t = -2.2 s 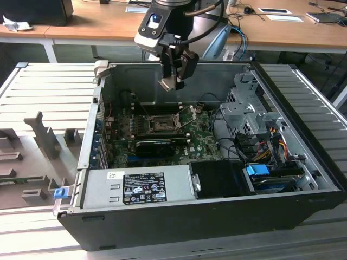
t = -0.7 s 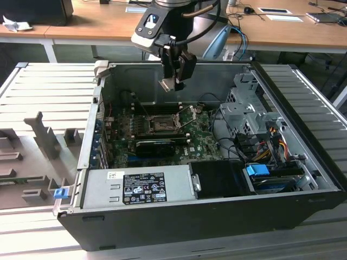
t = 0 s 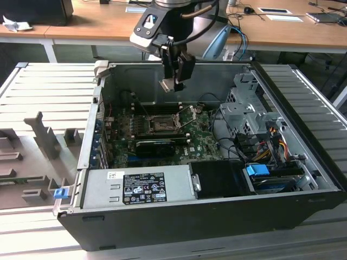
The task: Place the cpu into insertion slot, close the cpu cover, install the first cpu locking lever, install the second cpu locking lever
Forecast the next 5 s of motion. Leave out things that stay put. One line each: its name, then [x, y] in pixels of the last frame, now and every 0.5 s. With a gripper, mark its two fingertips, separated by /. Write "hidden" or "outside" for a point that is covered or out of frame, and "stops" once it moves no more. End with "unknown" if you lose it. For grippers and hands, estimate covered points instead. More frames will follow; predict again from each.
silver cpu chip: [169, 84] [169, 85] [169, 87] [169, 89] [169, 91] [168, 93] [168, 95] [168, 97] [168, 99] [168, 101] [168, 103]
gripper: [179, 95]/[171, 85] [179, 96]/[171, 85] [178, 97]/[172, 86] [178, 100]/[172, 89] [178, 102]/[172, 90] [177, 104]/[173, 92] [177, 107]/[173, 95] [177, 109]/[173, 98] [177, 111]/[173, 99] [176, 112]/[173, 100] [176, 114]/[173, 102]

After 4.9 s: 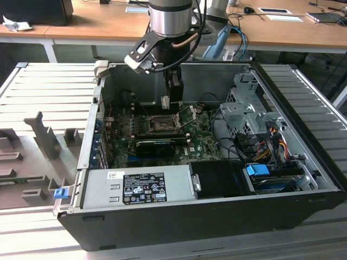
silver cpu chip: [168, 102] [168, 104] [167, 105] [167, 106] [167, 107] [167, 108] stops
gripper: [176, 114]/[173, 102] [176, 116]/[173, 104] [176, 117]/[173, 106] [176, 118]/[173, 107] [176, 120]/[173, 108] stops

